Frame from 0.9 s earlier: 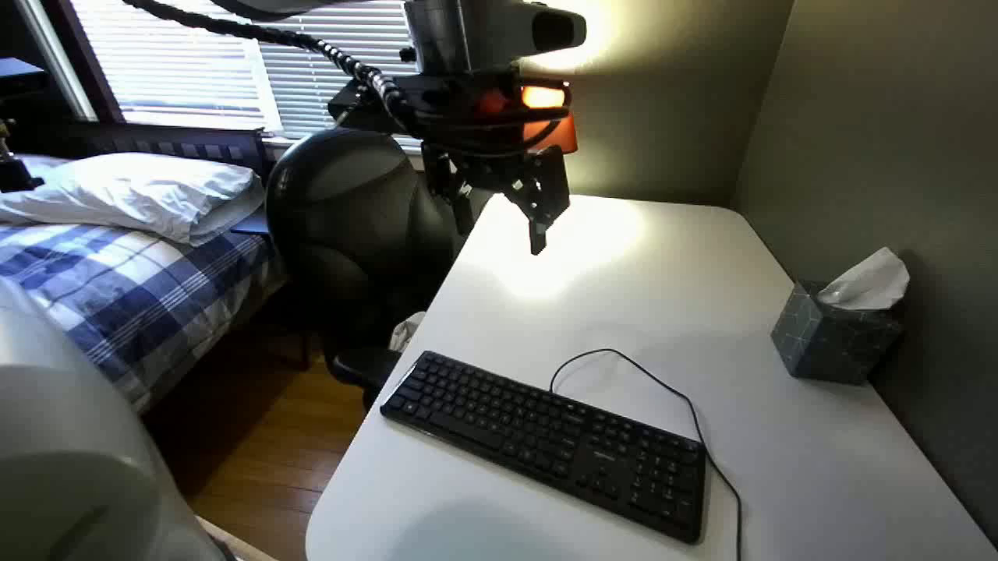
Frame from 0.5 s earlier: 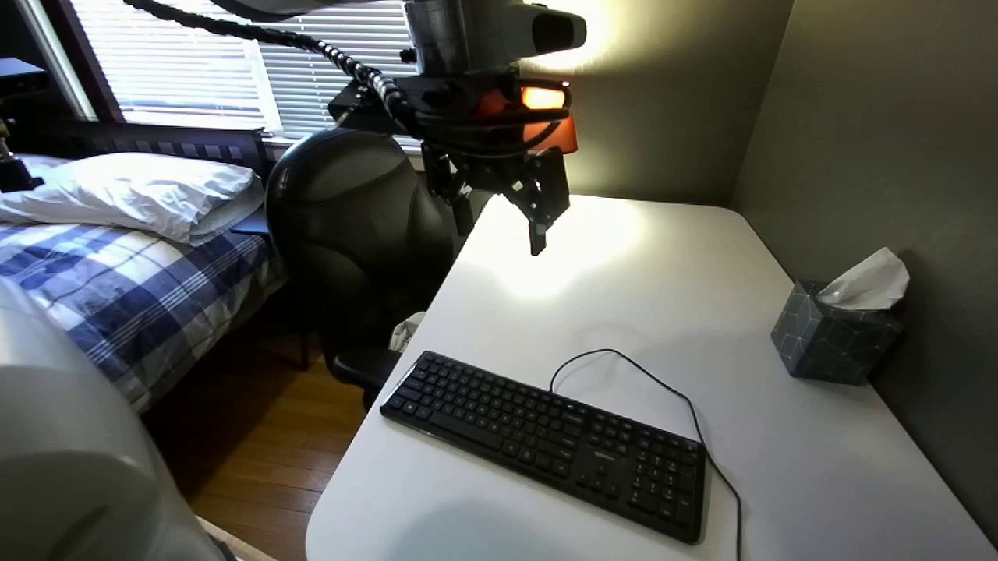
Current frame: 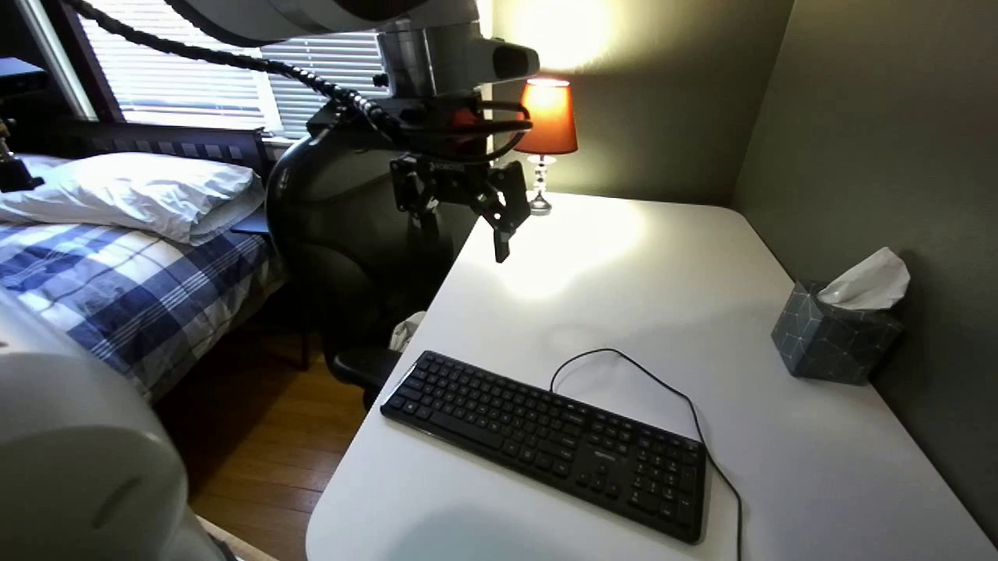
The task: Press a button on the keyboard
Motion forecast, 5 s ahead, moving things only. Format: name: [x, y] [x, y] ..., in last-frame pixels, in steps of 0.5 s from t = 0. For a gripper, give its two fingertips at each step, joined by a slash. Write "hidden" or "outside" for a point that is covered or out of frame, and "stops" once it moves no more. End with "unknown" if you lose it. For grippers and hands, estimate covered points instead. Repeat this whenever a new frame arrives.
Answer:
gripper: [503, 259]/[438, 248] [466, 317]/[405, 305] [444, 348]/[411, 342] [432, 363]/[432, 363] [436, 375]/[436, 375] [435, 386]/[434, 385] [428, 396]/[428, 396] stops

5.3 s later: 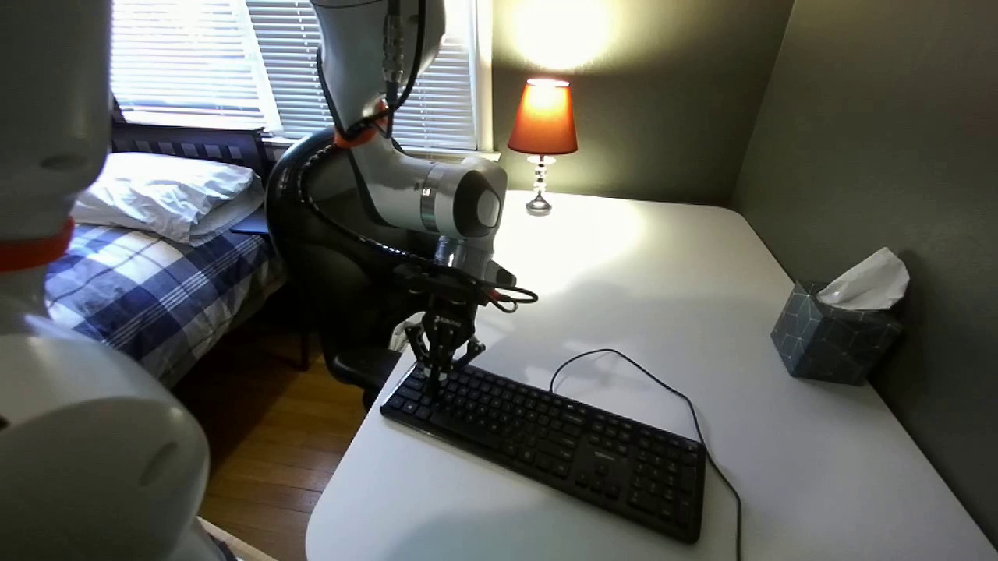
gripper: [435, 394]/[434, 394] [436, 393]/[435, 393] [436, 394]/[436, 394] [437, 394]/[437, 394] [438, 391]/[438, 391] [439, 387]/[439, 387] [438, 391]/[437, 391] [438, 396]/[438, 396] [439, 396]/[438, 396] [440, 388]/[439, 388] [457, 374]/[428, 366]

